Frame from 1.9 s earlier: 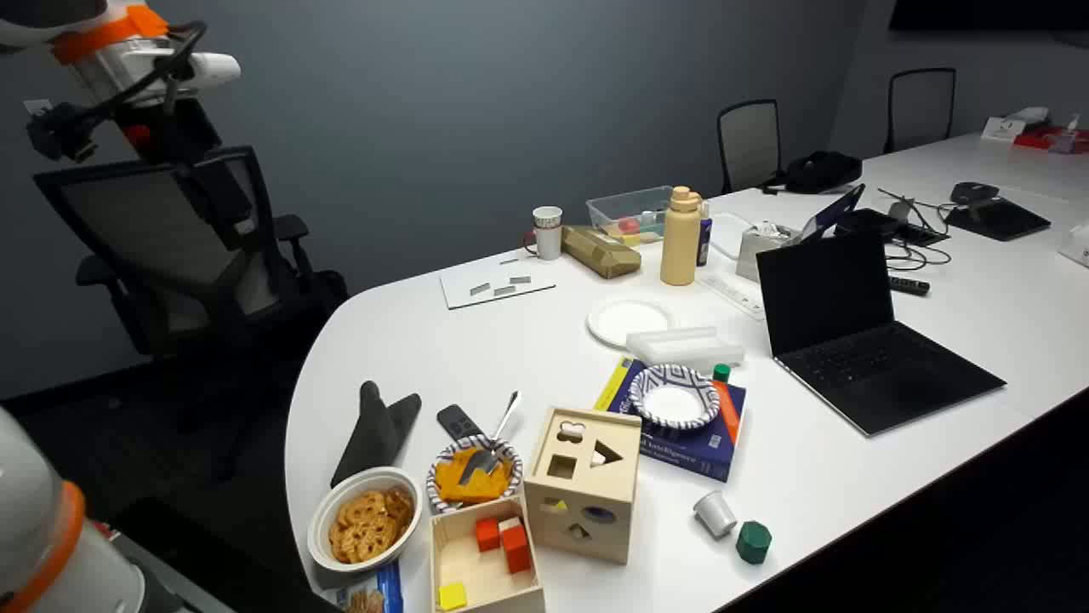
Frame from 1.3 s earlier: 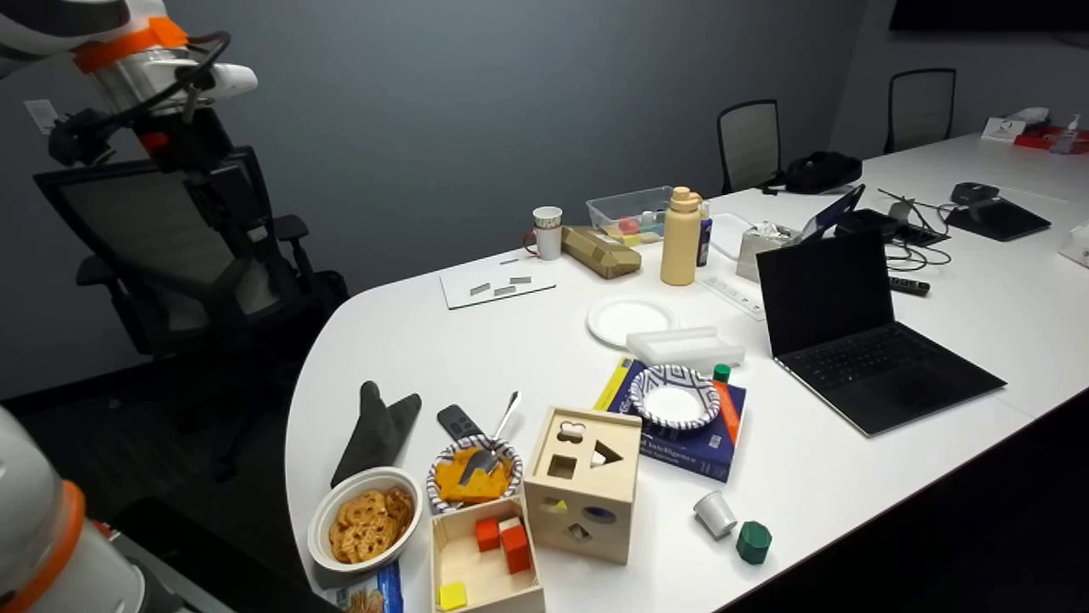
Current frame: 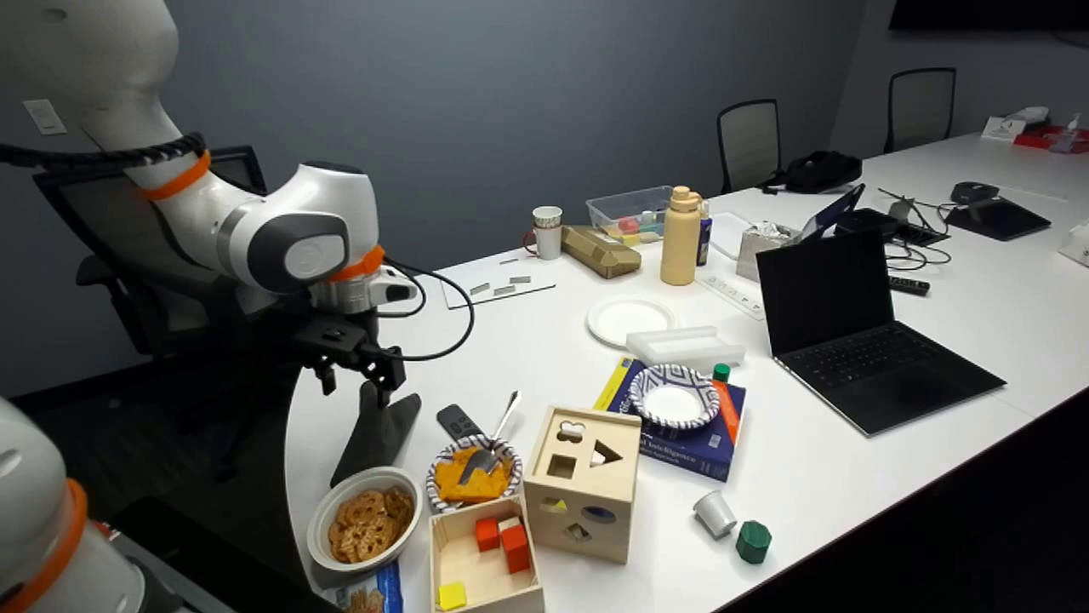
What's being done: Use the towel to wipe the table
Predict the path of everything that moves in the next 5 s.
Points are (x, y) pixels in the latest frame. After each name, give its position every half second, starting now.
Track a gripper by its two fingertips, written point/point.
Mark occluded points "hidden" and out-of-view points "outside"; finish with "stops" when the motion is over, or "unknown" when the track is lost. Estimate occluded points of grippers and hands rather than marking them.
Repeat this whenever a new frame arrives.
dark gray towel: (374, 433) (374, 433) (374, 433) (376, 434) (371, 422) (412, 352) (488, 333) (520, 358) (515, 368) (515, 371) (523, 375)
gripper: (382, 404)/(332, 392) (390, 425)/(338, 412) (394, 438)/(355, 426) (380, 438)/(371, 436) (371, 415)/(368, 414) (403, 344)/(399, 344) (490, 316)/(487, 316) (513, 345)/(510, 344) (502, 364)/(499, 363) (499, 358)/(496, 358) (514, 367)/(512, 366)

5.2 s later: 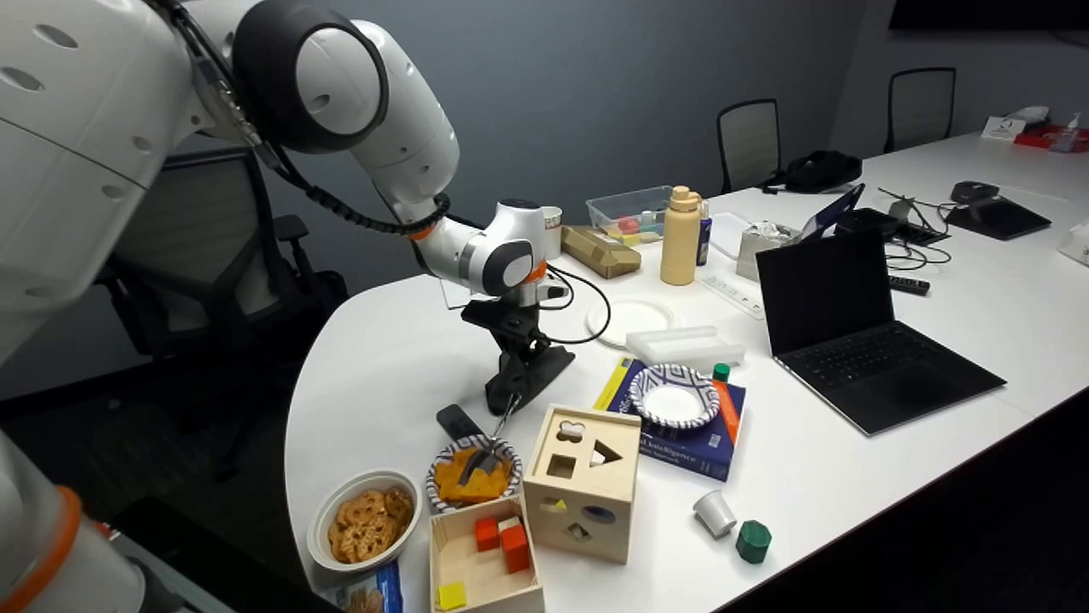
dark gray towel: (528, 378) (551, 378) (552, 381) (536, 378) (544, 367) (556, 367) (562, 373) (555, 377) (543, 377) (534, 375) (528, 378)
gripper: (521, 372)/(519, 371) (551, 376)/(548, 375) (556, 389)/(555, 388) (529, 383)/(527, 382) (542, 367)/(540, 366) (554, 370)/(552, 369) (560, 377)/(558, 376) (554, 381)/(552, 380) (532, 380)/(530, 379) (528, 378)/(526, 377) (533, 388)/(531, 387)

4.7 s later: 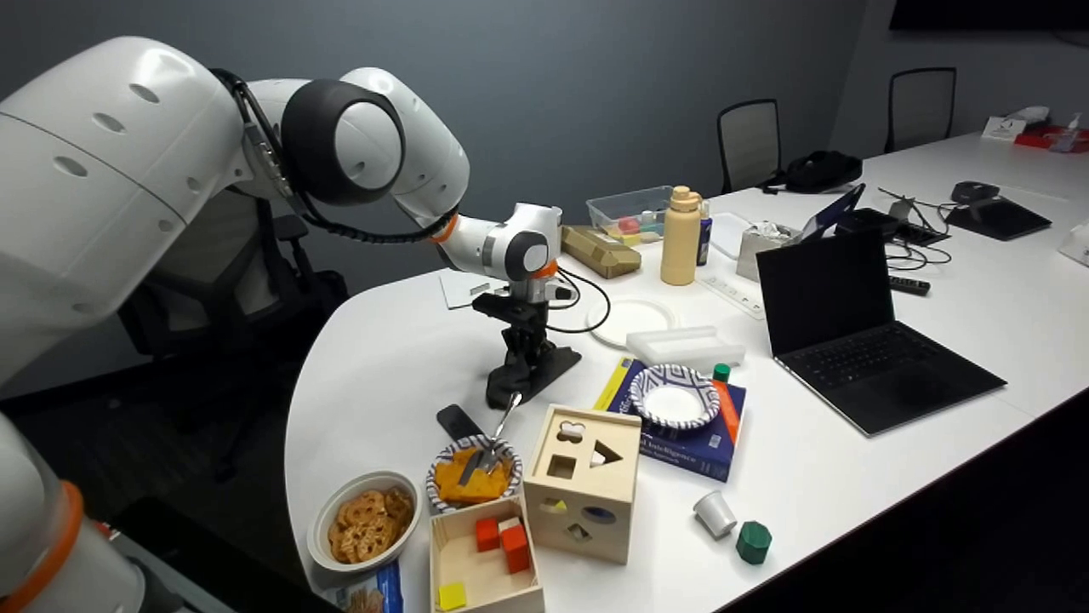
dark gray towel: (531, 375) (526, 380) (521, 386) (520, 390) (533, 387) (547, 385) (544, 377) (537, 368) (553, 370) (541, 381) (541, 380)
gripper: (528, 379)/(526, 378) (537, 399)/(536, 397) (531, 406)/(529, 405) (513, 393)/(511, 392) (530, 380)/(528, 379) (548, 389)/(546, 387) (529, 392)/(526, 391) (528, 367)/(525, 366) (559, 372)/(557, 371) (551, 400)/(549, 399) (520, 385)/(517, 384)

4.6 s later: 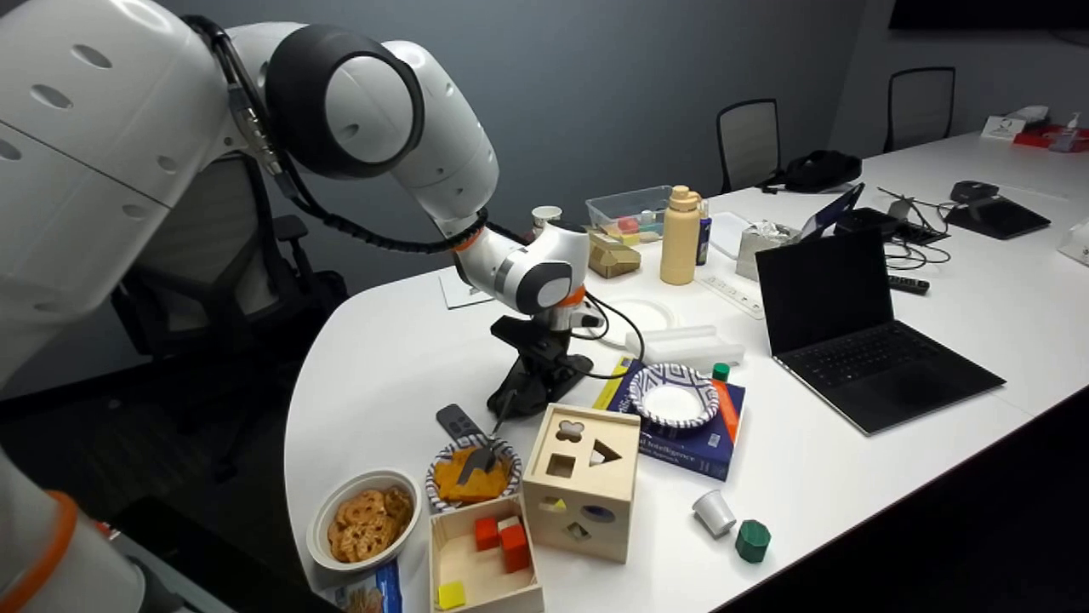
dark gray towel: (538, 383) (542, 379) (545, 374) (535, 368) (485, 366) (428, 389) (399, 412) (394, 424) (390, 436) stops
gripper: (543, 399)/(540, 397) (522, 381)/(520, 380) (555, 374)/(552, 373) (543, 384)/(541, 383) (500, 369)/(498, 368) (433, 383)/(431, 382) (414, 419)/(411, 418) (410, 435)/(407, 434) (402, 443)/(396, 441) (413, 449)/(384, 434) (403, 444)/(365, 424)

